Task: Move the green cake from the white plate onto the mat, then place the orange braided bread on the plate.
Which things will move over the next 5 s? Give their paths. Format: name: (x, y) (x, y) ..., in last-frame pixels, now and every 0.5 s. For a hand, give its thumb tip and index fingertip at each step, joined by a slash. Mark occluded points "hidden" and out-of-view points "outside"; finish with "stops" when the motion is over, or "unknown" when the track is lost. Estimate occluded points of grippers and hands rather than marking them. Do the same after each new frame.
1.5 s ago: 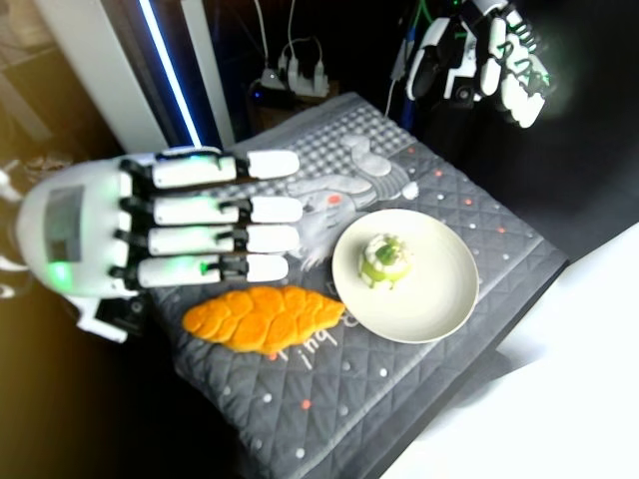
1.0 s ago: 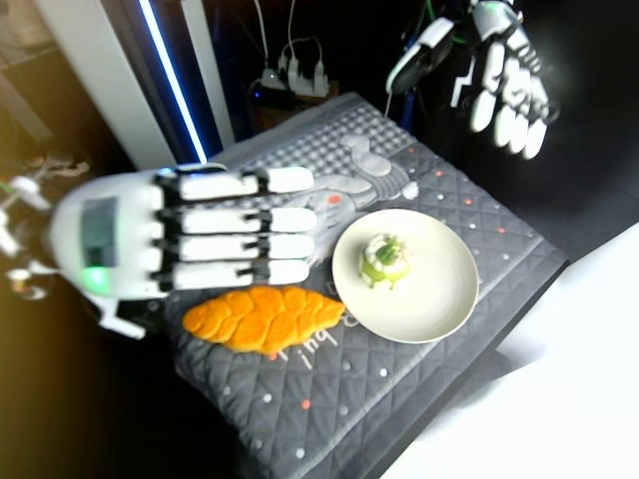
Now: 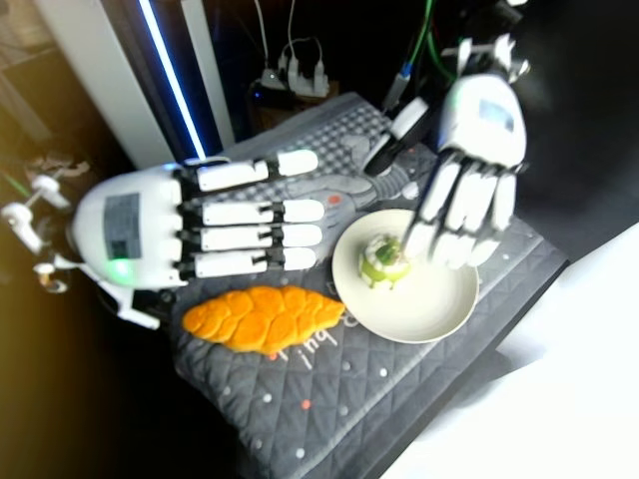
green cake: (384, 261) (384, 261) (384, 261) (384, 260) (395, 231) (385, 173) (366, 151) (362, 152) hidden hidden hidden
left hand: (232, 168)/(316, 160) (233, 163)/(318, 161) (233, 159)/(320, 161) (234, 157)/(322, 161) (234, 150)/(320, 156) (232, 154)/(316, 143) (230, 160)/(316, 141) (230, 158)/(318, 147) (230, 148)/(318, 149) (234, 162)/(321, 177) (239, 192)/(325, 222)
right hand: (367, 173)/(407, 256) (360, 194)/(397, 278) (353, 215)/(387, 300) (367, 232)/(381, 295) (382, 209)/(399, 255) (375, 153)/(380, 192) (358, 133)/(354, 168) (355, 132)/(349, 167) (336, 115)/(349, 178) (339, 98)/(364, 162) (356, 80)/(389, 127)

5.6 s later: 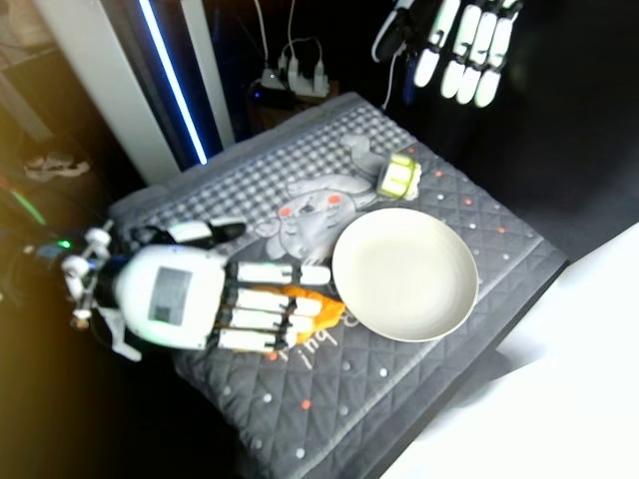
orange braided bread: (263, 319) (266, 329) (257, 325) (248, 303) (286, 262) (342, 225) (370, 231) (390, 233) (399, 255) (397, 266) (396, 278)
left hand: (246, 229)/(329, 275) (246, 260)/(328, 305) (229, 305)/(310, 339) (219, 302)/(289, 320) (268, 250)/(334, 270) (343, 197)/(401, 222) (381, 207)/(434, 228) (407, 197)/(464, 209) (413, 182)/(485, 185) (401, 153)/(472, 145) (389, 123)/(459, 106)
right hand: (376, 60)/(419, 86) (375, 61)/(419, 87) (368, 61)/(415, 95) (367, 80)/(399, 117) (353, 90)/(376, 130) (332, 89)/(349, 137) (310, 93)/(320, 148) (297, 100)/(298, 151) (303, 102)/(304, 147) (321, 94)/(331, 134) (338, 86)/(358, 121)

